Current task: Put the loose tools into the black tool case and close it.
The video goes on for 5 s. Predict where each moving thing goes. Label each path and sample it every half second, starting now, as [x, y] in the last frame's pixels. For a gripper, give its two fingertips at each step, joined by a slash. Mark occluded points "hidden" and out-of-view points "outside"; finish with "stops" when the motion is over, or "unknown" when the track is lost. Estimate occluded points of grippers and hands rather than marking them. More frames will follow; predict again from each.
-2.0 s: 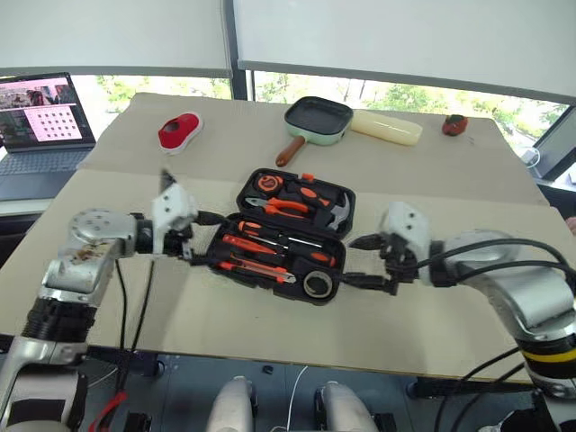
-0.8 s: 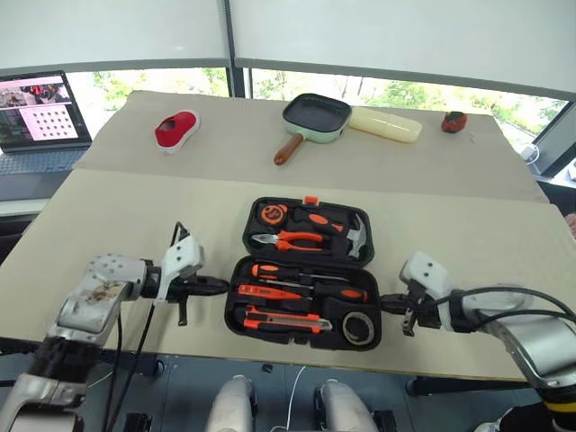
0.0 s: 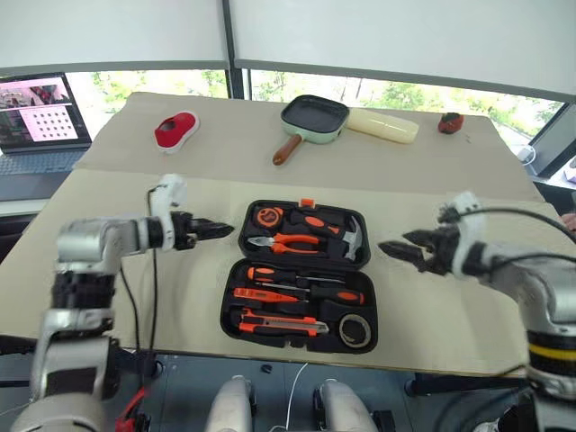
black tool case: [301, 275] [300, 275] [301, 276] [298, 273] [294, 269] [289, 277] [283, 298] [290, 293] [298, 278] [297, 281] [297, 288]
left gripper: [235, 228]/[233, 231] [259, 230]/[257, 233] [252, 229]/[251, 232] [243, 226]/[242, 230] [232, 222]/[232, 227] [208, 247]/[214, 261] [175, 302]/[191, 331] [203, 306]/[205, 324] [228, 318]/[228, 325] [243, 274]/[242, 280] [249, 264]/[248, 269]
right gripper: [401, 235]/[378, 245] [355, 236]/[354, 240] [361, 234]/[361, 237] [366, 235]/[365, 238] [369, 236]/[368, 241] [376, 279]/[375, 293] [380, 366]/[379, 391] [354, 361]/[354, 365] [349, 320]/[348, 324] [354, 316]/[353, 319] [360, 297]/[360, 300]

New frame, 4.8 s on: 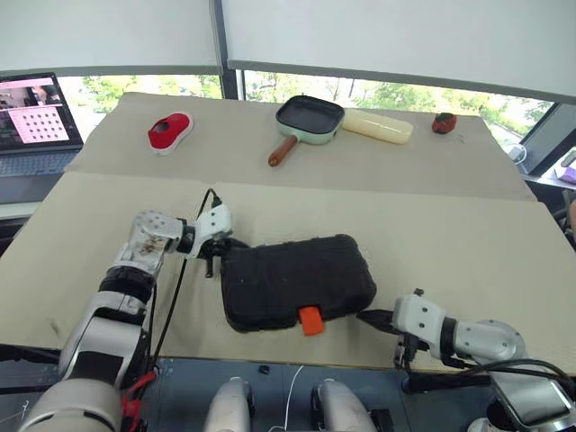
left gripper: [252, 247]/[250, 253] [255, 278]/[253, 284] [291, 272]/[289, 278] [300, 274]/[298, 280] [301, 274]/[299, 280] [308, 279]/[306, 283] [310, 280]/[308, 285] [311, 276]/[309, 282] stops
right gripper: [356, 313]/[356, 317] [364, 287]/[364, 290] [361, 313]/[361, 317] [341, 321]/[341, 325] [338, 323]/[338, 327] [337, 320]/[337, 323] [336, 316]/[336, 320] [346, 303]/[346, 307] [338, 316]/[338, 320] [349, 318]/[349, 322] [335, 318]/[335, 323]

